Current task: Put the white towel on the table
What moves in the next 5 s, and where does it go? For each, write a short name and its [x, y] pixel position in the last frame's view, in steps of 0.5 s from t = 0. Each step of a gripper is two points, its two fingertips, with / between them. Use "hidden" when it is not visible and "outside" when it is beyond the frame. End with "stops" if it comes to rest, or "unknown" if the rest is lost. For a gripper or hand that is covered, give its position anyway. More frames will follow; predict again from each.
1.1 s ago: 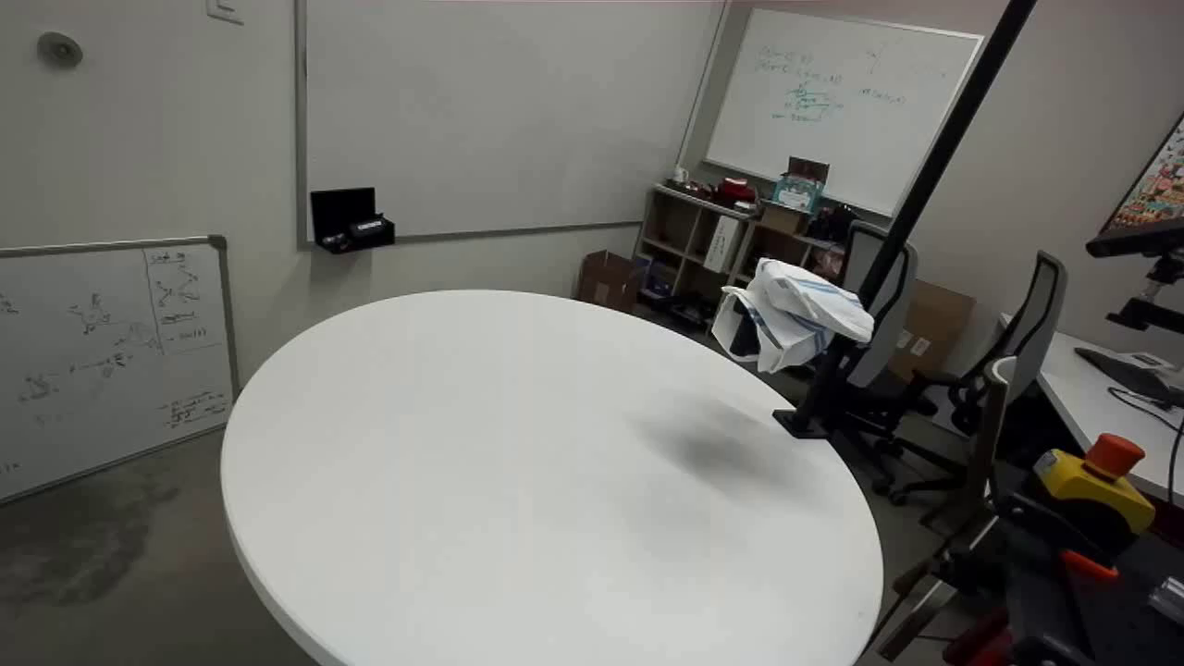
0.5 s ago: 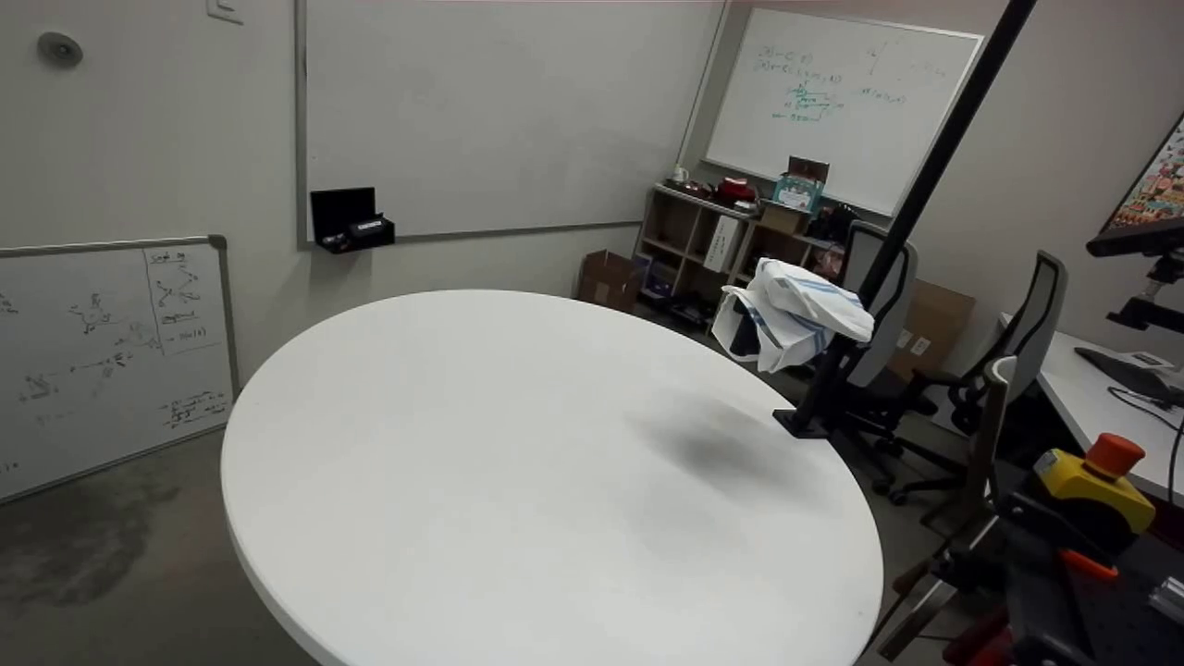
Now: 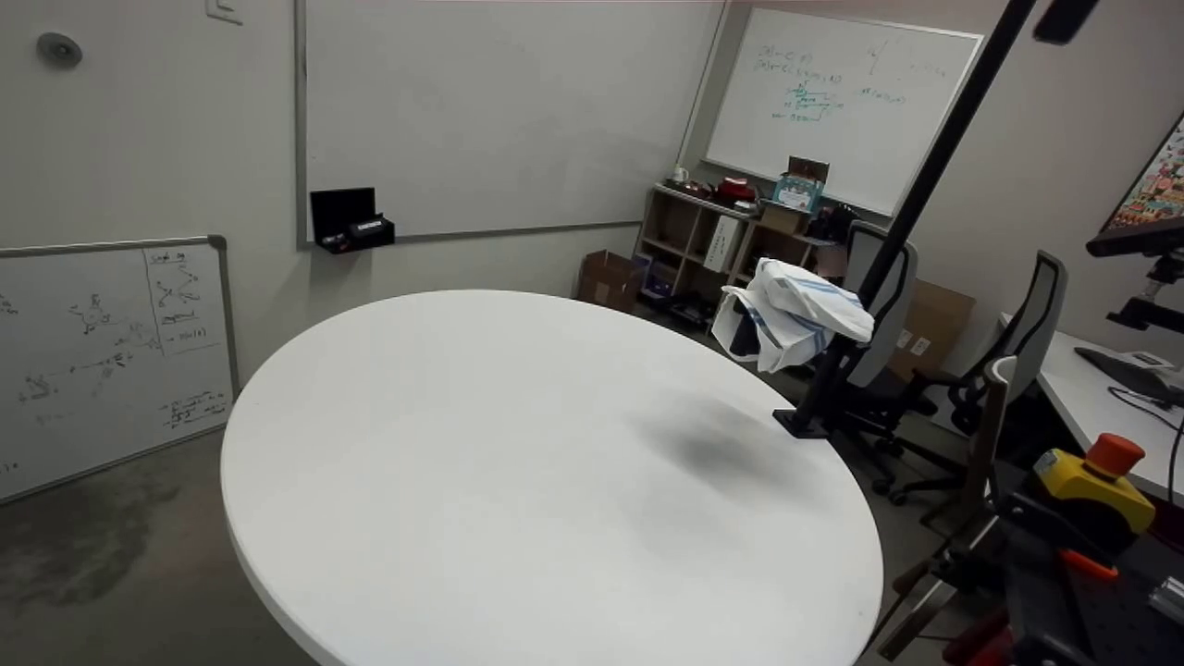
gripper: [1049, 38]/outside [898, 73]/[863, 48] [881, 110]/[831, 100] [883, 126]/[829, 118] [877, 144]/[824, 139] [865, 174]/[811, 173] [851, 203]/[796, 202] [837, 233]/[782, 233] [820, 248]/[765, 249] [806, 257]/[752, 260] [790, 274]/[759, 276]

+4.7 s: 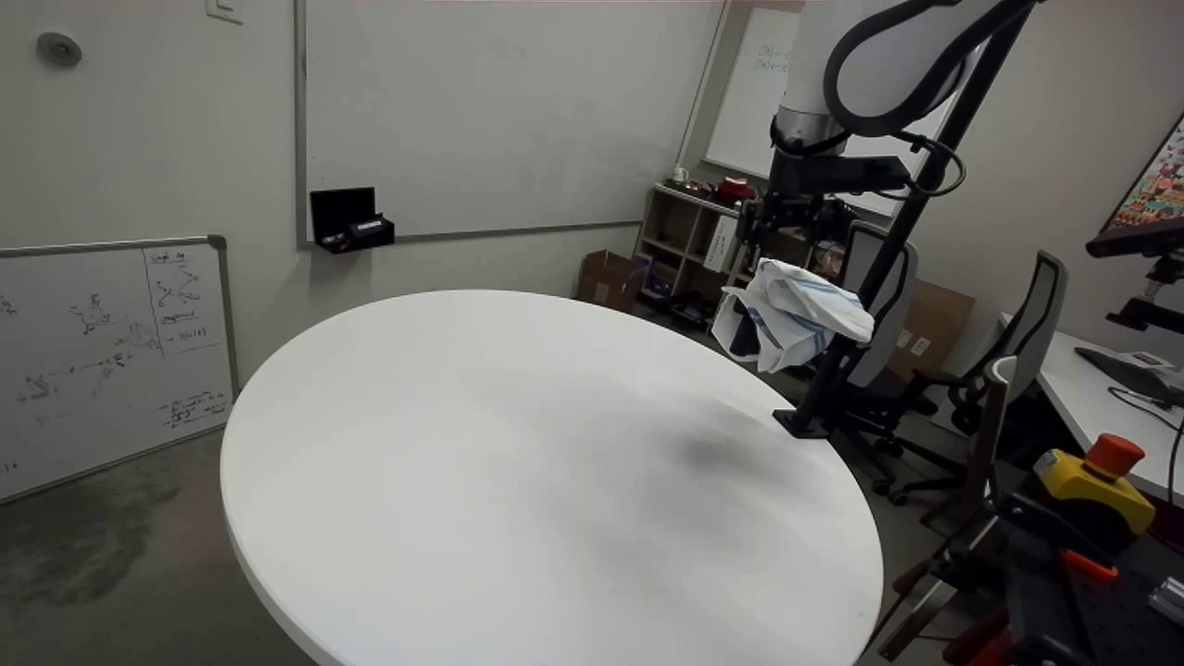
white towel with blue stripes: [790, 311] [785, 301] [780, 291] [775, 278] [776, 224] [733, 194] [665, 209] [690, 239] [706, 301] [722, 362] [735, 406]
gripper: [800, 266]/[752, 269] [782, 276]/[766, 277] [774, 263]/[773, 263] [773, 190]/[772, 190] [771, 90]/[770, 90] outside outside outside [800, 65]/[799, 65] [782, 194]/[782, 194] [807, 274]/[807, 275]

